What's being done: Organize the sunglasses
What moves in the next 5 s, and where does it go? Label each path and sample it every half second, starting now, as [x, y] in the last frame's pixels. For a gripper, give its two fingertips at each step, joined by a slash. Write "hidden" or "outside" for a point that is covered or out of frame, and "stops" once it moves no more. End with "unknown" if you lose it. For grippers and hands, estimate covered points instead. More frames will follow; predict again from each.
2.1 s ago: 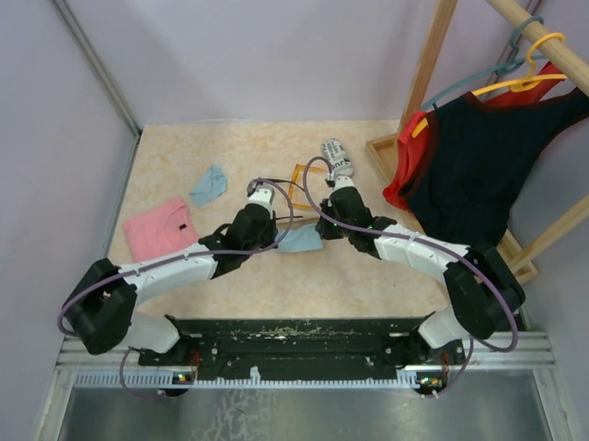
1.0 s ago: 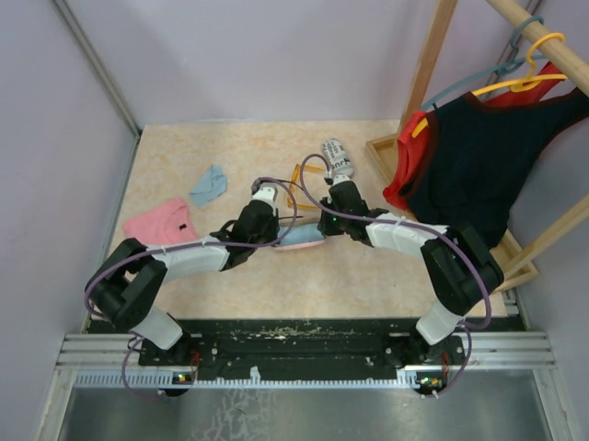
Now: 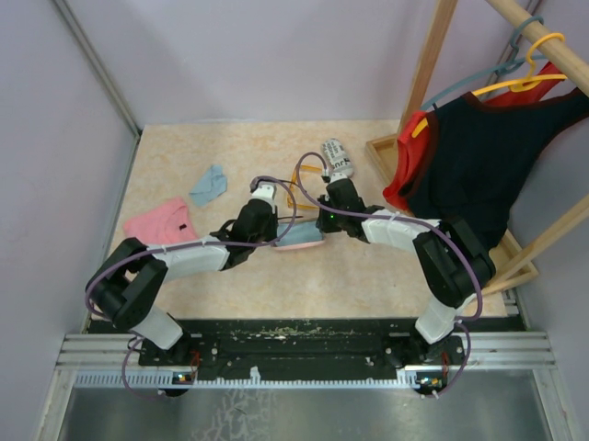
robot's left gripper: [276, 223]/[276, 223] [276, 223]/[276, 223] [275, 224]/[275, 224] [275, 223]/[275, 223] [274, 222]/[274, 222] [273, 223]/[273, 223] [270, 222]/[275, 223] [267, 217]/[277, 218] [257, 216]/[269, 216] [239, 224]/[253, 223] [237, 226]/[250, 225]
robot's right gripper: [318, 224]/[318, 224] [318, 224]/[318, 224] [318, 221]/[318, 221] [319, 220]/[319, 220] [320, 223]/[320, 223] [319, 223]/[320, 223] [318, 222]/[323, 221] [319, 219]/[327, 218] [312, 219]/[322, 213] [300, 221]/[308, 212] [303, 224]/[307, 220]

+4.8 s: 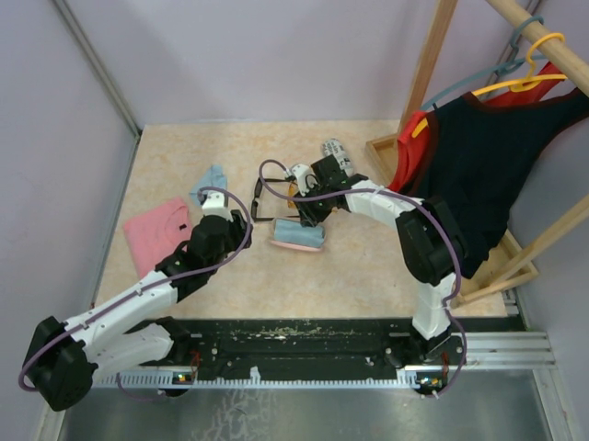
light blue cleaning cloth: [299, 233] [300, 236] [301, 239] [300, 245] [300, 250] stops
pink glasses case: [298, 235] [298, 237] [298, 241] [298, 246] [297, 250] stops
robot's left gripper: [237, 226]/[250, 225] [237, 226]/[250, 225] [237, 226]/[250, 225] [238, 227]/[251, 226] [238, 227]/[252, 226] [239, 227]/[252, 226] [239, 227]/[253, 227] [241, 224]/[257, 223] [242, 203]/[258, 202] [251, 213]/[266, 208] [257, 224]/[270, 211]
robot's right gripper: [302, 225]/[307, 219] [306, 229]/[308, 227] [313, 233]/[316, 232] [316, 245]/[320, 244] [309, 252]/[313, 252] [307, 253]/[313, 253] [307, 260]/[313, 261] [306, 252]/[318, 252] [320, 240]/[333, 238] [328, 248]/[340, 247] [332, 252]/[344, 250]

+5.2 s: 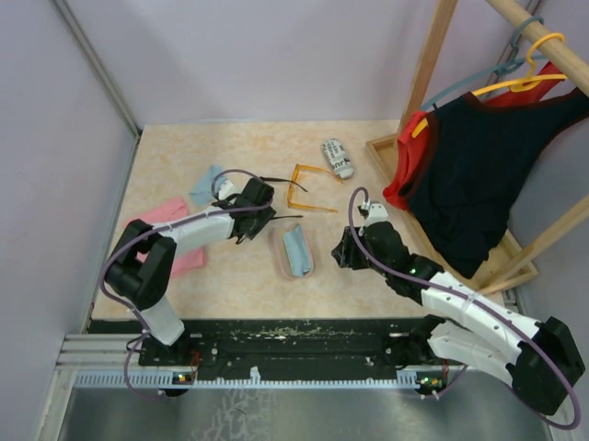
black sunglasses: [274, 198] [274, 198] [281, 199] [294, 186] [308, 172] [364, 208] [362, 236] [354, 258] stops
robot's left gripper: [257, 228]/[269, 214] [261, 223]/[270, 211] [259, 219]/[261, 216] [255, 203]/[255, 203] [275, 168]/[275, 168] [356, 182]/[356, 182] [366, 217]/[366, 217] [358, 230]/[359, 235] [348, 207]/[351, 214] [282, 198]/[292, 202] [254, 216]/[266, 219]
robot's right gripper: [333, 251]/[346, 250] [336, 253]/[349, 252] [337, 253]/[349, 252] [339, 254]/[352, 252] [371, 222]/[385, 219] [425, 203]/[441, 198] [427, 207]/[444, 204] [402, 219]/[418, 218] [394, 226]/[410, 226] [365, 237]/[380, 235] [364, 243]/[375, 241]

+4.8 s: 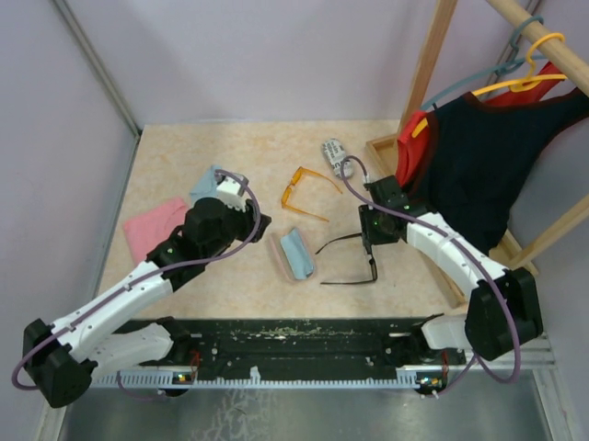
black sunglasses: [354, 259] [354, 259] [354, 259] [354, 259] [356, 259] [359, 256] [352, 237] [339, 224] [331, 227] [327, 231] [325, 227]
robot's left gripper: [259, 215]/[270, 218] [253, 218]/[266, 221] [253, 219]/[265, 222] [253, 219]/[265, 222] [254, 220]/[266, 223] [253, 219]/[265, 222] [254, 212]/[269, 215] [271, 203]/[284, 206] [280, 204]/[292, 208] [291, 207]/[303, 211] [298, 209]/[310, 213]
robot's right gripper: [365, 242]/[376, 241] [367, 250]/[376, 248] [369, 253]/[375, 252] [370, 255]/[374, 254] [372, 256]/[373, 256] [378, 254]/[379, 254] [374, 227]/[375, 227] [357, 212]/[357, 211] [348, 216]/[349, 216] [343, 217]/[344, 216] [341, 218]/[342, 217]

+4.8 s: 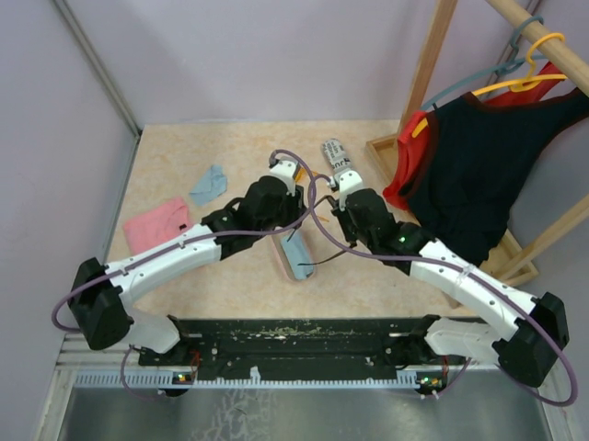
black sunglasses: [327, 231] [322, 221] [314, 219] [329, 202] [341, 186] [337, 175] [335, 188] [331, 196] [329, 201] [341, 204] [326, 223]
robot's left gripper: [295, 207]/[307, 210] [303, 213]/[314, 217] [307, 213]/[319, 217] [302, 209]/[315, 213] [291, 202]/[294, 203] [305, 210]/[305, 210] [307, 199]/[307, 199] [315, 193]/[315, 193] [317, 195]/[317, 195] [283, 199]/[288, 201] [261, 240]/[274, 240]
robot's right gripper: [343, 218]/[344, 218] [337, 213]/[338, 213] [327, 211]/[327, 211] [330, 209]/[331, 209] [360, 177]/[361, 177] [349, 171]/[350, 171] [344, 186]/[345, 186] [334, 195]/[334, 195] [327, 198]/[327, 198] [347, 203]/[348, 203] [330, 221]/[331, 221]

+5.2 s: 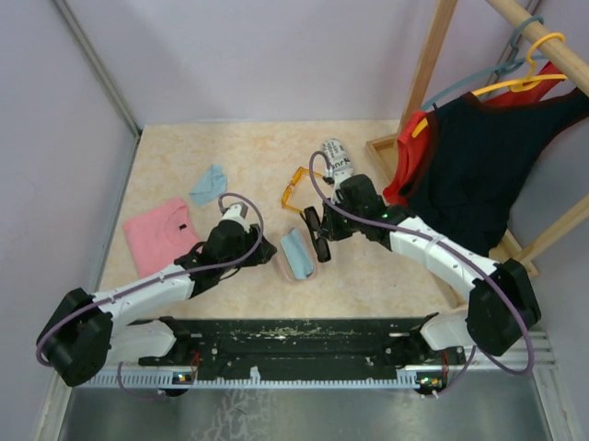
black sunglasses: [316, 234] [303, 241] [300, 245] [300, 249] [301, 252] [304, 251] [306, 251] [307, 251] [309, 250] [307, 253] [307, 254]
robot's left gripper: [263, 250]/[275, 248] [270, 256]/[279, 254] [273, 258]/[281, 257] [276, 256]/[284, 255] [277, 255]/[286, 254] [280, 251]/[289, 250] [282, 250]/[291, 249] [283, 250]/[291, 249] [285, 246]/[294, 245] [286, 243]/[296, 243] [289, 242]/[299, 242]
robot's right gripper: [319, 233]/[320, 233] [305, 242]/[306, 242] [297, 245]/[297, 244] [299, 251]/[300, 251] [301, 252]/[302, 252] [303, 251]/[306, 250] [305, 249]/[311, 247] [314, 236]/[318, 235] [321, 244]/[324, 243] [320, 255]/[323, 255] [326, 255]/[333, 253]

